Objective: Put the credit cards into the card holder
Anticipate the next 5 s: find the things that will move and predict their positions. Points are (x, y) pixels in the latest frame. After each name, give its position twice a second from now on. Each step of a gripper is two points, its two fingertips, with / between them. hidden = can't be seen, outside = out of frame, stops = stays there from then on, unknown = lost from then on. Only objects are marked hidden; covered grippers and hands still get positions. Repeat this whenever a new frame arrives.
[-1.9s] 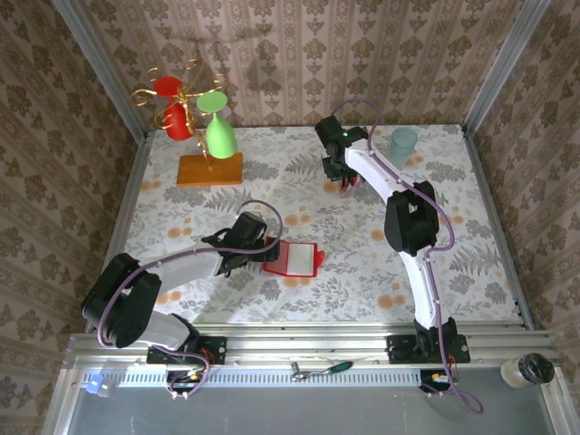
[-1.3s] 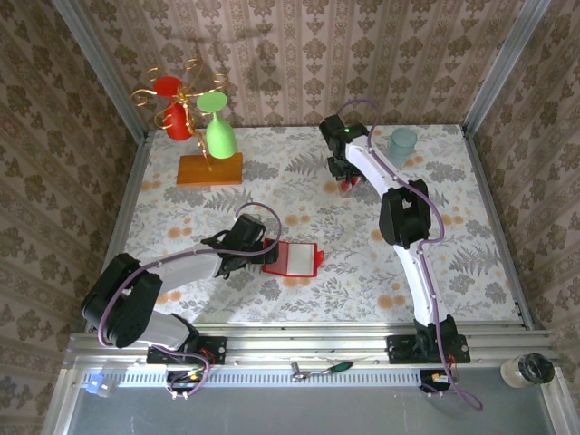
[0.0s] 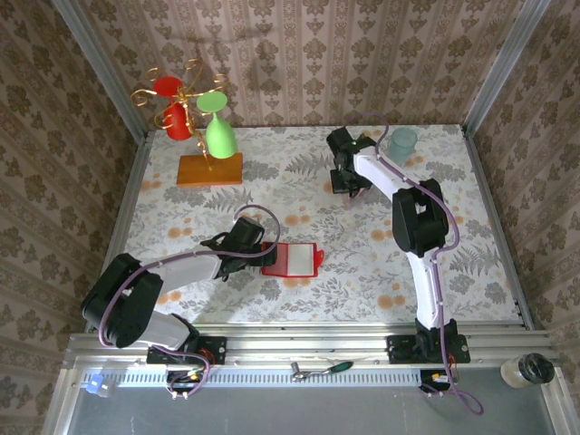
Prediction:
white card with red circle: (348, 195) (349, 200) (350, 200) (349, 199) (346, 195) (316, 228) (294, 247) (287, 254) (287, 256) (294, 255) (296, 251)
robot's left gripper: (239, 249)/(269, 251) (240, 249)/(270, 251) (240, 250)/(270, 251) (240, 250)/(270, 251) (240, 248)/(270, 249) (234, 252)/(264, 256) (232, 254)/(263, 260) (233, 248)/(265, 253) (235, 249)/(266, 255) (233, 254)/(264, 259) (233, 256)/(264, 261)
robot's right gripper: (347, 190)/(347, 190) (346, 200)/(350, 199) (345, 194)/(349, 194) (347, 195)/(348, 195) (346, 187)/(347, 187) (318, 224)/(318, 224) (296, 242)/(297, 242) (290, 248)/(291, 249) (290, 250)/(290, 250) (298, 248)/(298, 248) (301, 250)/(302, 250)

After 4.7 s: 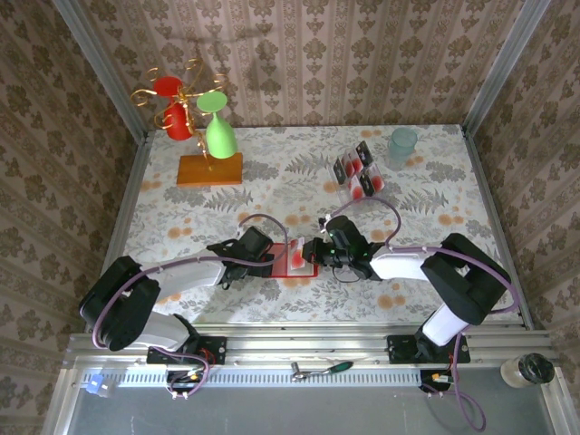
white card with red circle: (297, 254) (295, 250) (293, 251) (293, 253) (293, 257) (292, 260) (290, 262) (290, 262) (289, 262) (286, 262) (280, 262)
robot's right gripper: (302, 252)/(302, 252) (300, 248)/(300, 248) (298, 249)/(299, 249) (298, 251)/(298, 251) (298, 255)/(299, 255) (297, 257)/(298, 257) (297, 259)/(297, 259) (287, 256)/(294, 259) (294, 254)/(298, 254) (295, 259)/(299, 260) (285, 258)/(288, 258)

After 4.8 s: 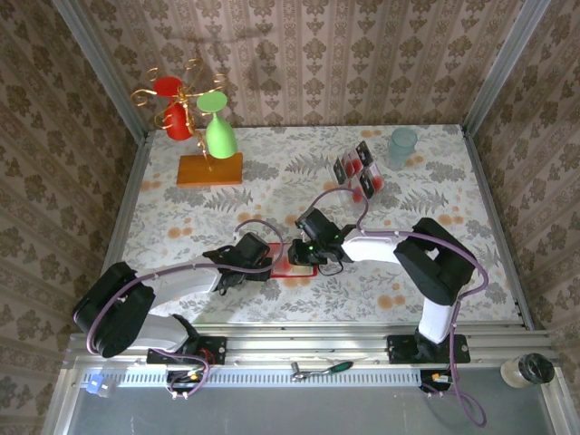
red card holder wallet: (289, 260) (281, 260) (281, 260) (290, 260) (292, 261) (292, 262) (291, 263) (293, 263) (297, 266) stops
robot's left gripper: (231, 259)/(262, 264) (227, 253)/(259, 255) (224, 255)/(256, 256) (226, 259)/(257, 261) (226, 260)/(258, 262) (227, 260)/(258, 262) (226, 260)/(258, 262) (225, 259)/(256, 261) (226, 258)/(257, 259) (224, 250)/(256, 251) (240, 247)/(271, 247)
robot's right gripper: (290, 259)/(294, 259) (282, 259)/(286, 259) (292, 261)/(298, 261) (302, 258)/(307, 258) (293, 252)/(293, 252) (284, 257)/(285, 257) (282, 258)/(283, 258) (297, 256)/(298, 256) (300, 261)/(301, 262) (305, 251)/(306, 251) (313, 241)/(320, 241)

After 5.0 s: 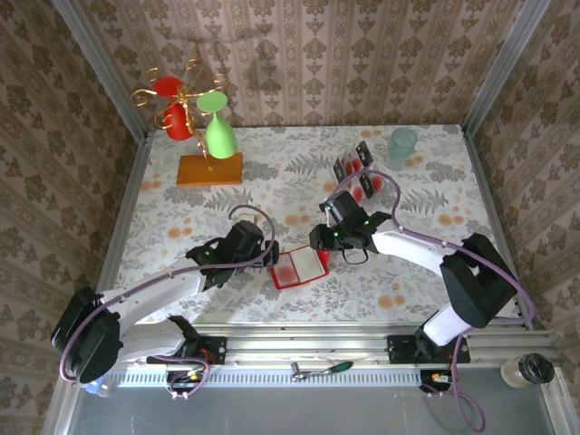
robot's left gripper: (240, 247)/(271, 247) (241, 244)/(273, 244) (242, 241)/(275, 241) (247, 239)/(279, 240) (265, 240)/(297, 243) (273, 245)/(304, 250) (273, 251)/(303, 257) (274, 253)/(304, 259) (273, 257)/(299, 263) stops
robot's right gripper: (313, 241)/(321, 241) (318, 246)/(327, 245) (331, 251)/(332, 251) (333, 249)/(340, 250) (322, 241)/(323, 241) (317, 244)/(317, 244) (317, 248)/(317, 248) (313, 249)/(313, 249) (312, 248)/(313, 249) (308, 241)/(318, 243) (309, 255)/(319, 258)

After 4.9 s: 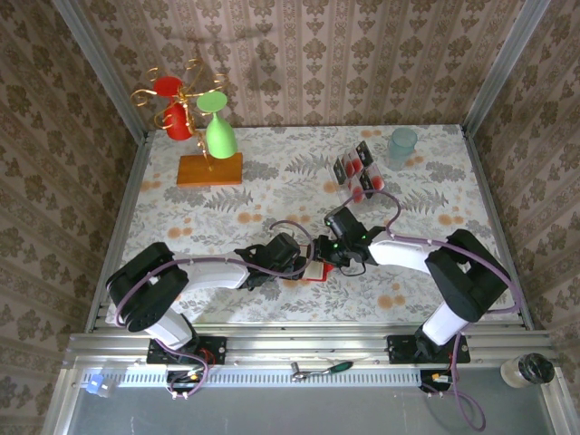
robot's left gripper: (273, 257)/(299, 263) (273, 256)/(299, 262) (274, 255)/(301, 260) (270, 249)/(298, 255) (240, 236)/(269, 234) (232, 240)/(262, 238) (234, 242)/(264, 240) (251, 241)/(281, 243) stops
robot's right gripper: (309, 255)/(319, 258) (304, 253)/(314, 256) (303, 251)/(312, 254) (301, 248)/(311, 251) (280, 246)/(291, 250) (276, 251)/(287, 255) (284, 230)/(295, 234) (330, 187)/(342, 189) (355, 173)/(364, 172) (366, 174)/(373, 173) (366, 178)/(370, 178)

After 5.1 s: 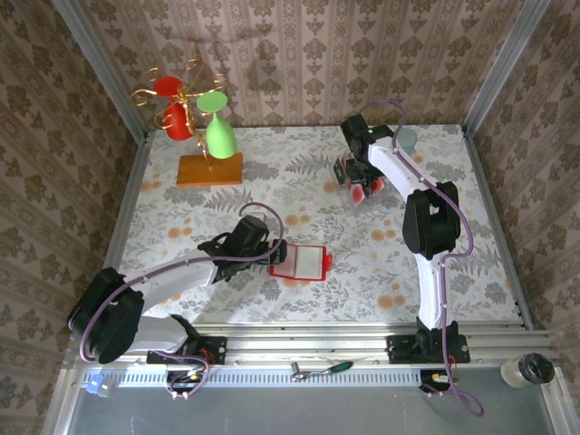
black credit card: (366, 185) (367, 185) (360, 184) (360, 211) (359, 219) (357, 221) (349, 226) (328, 242) (315, 248) stops
robot's left gripper: (250, 245)/(280, 247) (249, 245)/(280, 247) (250, 245)/(281, 247) (262, 254)/(292, 260) (272, 257)/(303, 263) (276, 261)/(307, 267) (271, 253)/(303, 258) (256, 248)/(288, 252) (254, 255)/(284, 261) (249, 258)/(280, 264) (247, 260)/(278, 266)
robot's right gripper: (367, 179)/(369, 178) (364, 179)/(365, 179) (362, 176)/(363, 176) (364, 208)/(365, 208) (362, 212)/(362, 212) (361, 215)/(362, 216) (355, 219)/(356, 219) (327, 240)/(328, 240) (322, 244)/(322, 244) (320, 243)/(321, 243) (316, 245)/(317, 246)

